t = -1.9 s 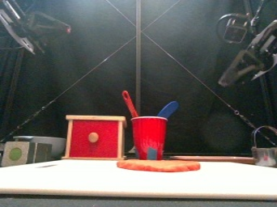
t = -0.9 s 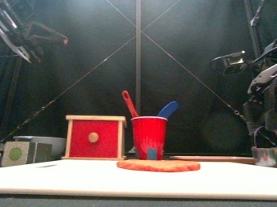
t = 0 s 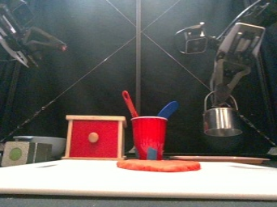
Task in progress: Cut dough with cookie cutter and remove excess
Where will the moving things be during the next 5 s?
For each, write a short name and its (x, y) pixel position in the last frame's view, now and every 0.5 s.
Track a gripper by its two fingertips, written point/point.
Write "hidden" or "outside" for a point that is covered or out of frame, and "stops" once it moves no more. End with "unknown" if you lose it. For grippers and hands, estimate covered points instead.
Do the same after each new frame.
metal cookie cutter with handle: (222, 118) (176, 130) (159, 137) (157, 140) (157, 141) (157, 141) (157, 141) (157, 140) (157, 140) (157, 142) (158, 144)
left gripper: (65, 47)/(64, 49) (62, 56)/(61, 58) (60, 61)/(59, 64) (59, 63)/(58, 66) (62, 63)/(61, 66) (81, 65)/(81, 70) (112, 80)/(116, 91) (129, 102)/(130, 109) (145, 124)/(143, 128) (152, 133)/(149, 136) (154, 138)/(151, 141)
right gripper: (217, 106)/(214, 104) (172, 119)/(170, 116) (155, 125)/(156, 123) (154, 130)/(156, 128) (156, 122)/(159, 118) (169, 92)/(167, 90) (177, 103)/(174, 101) (169, 115)/(168, 113) (162, 128)/(161, 126) (163, 135)/(162, 133) (165, 140)/(162, 138)

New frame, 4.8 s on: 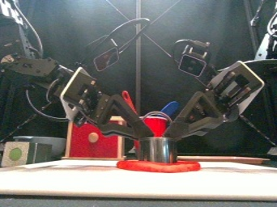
metal cookie cutter with handle: (158, 143) (158, 145) (158, 146) (158, 144) (160, 143) (163, 140) (163, 141) (163, 142) (162, 135) (161, 97) (214, 129)
left gripper: (154, 137)/(151, 139) (155, 140)/(151, 142) (155, 140)/(151, 143) (155, 138)/(151, 141) (158, 123)/(152, 128) (145, 105)/(141, 113) (143, 124)/(139, 130) (140, 143)/(137, 147) (138, 158)/(135, 160) (138, 158)/(135, 160) (133, 157)/(130, 159)
right gripper: (166, 138)/(163, 137) (164, 141)/(162, 139) (164, 142)/(162, 140) (167, 140)/(164, 138) (169, 140)/(162, 139) (177, 142)/(166, 139) (171, 140)/(163, 137) (165, 137)/(159, 135) (160, 127)/(156, 124) (161, 87)/(158, 85) (206, 124)/(203, 121)

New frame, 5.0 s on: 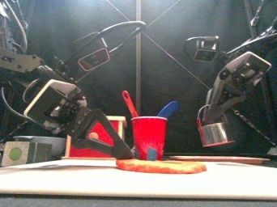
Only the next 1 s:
metal cookie cutter with handle: (214, 129) (218, 148) (218, 148)
left gripper: (133, 157)/(130, 159) (141, 124)/(137, 129) (137, 102)/(134, 107)
right gripper: (206, 124)/(203, 121) (211, 135)/(207, 133) (209, 121)/(205, 120)

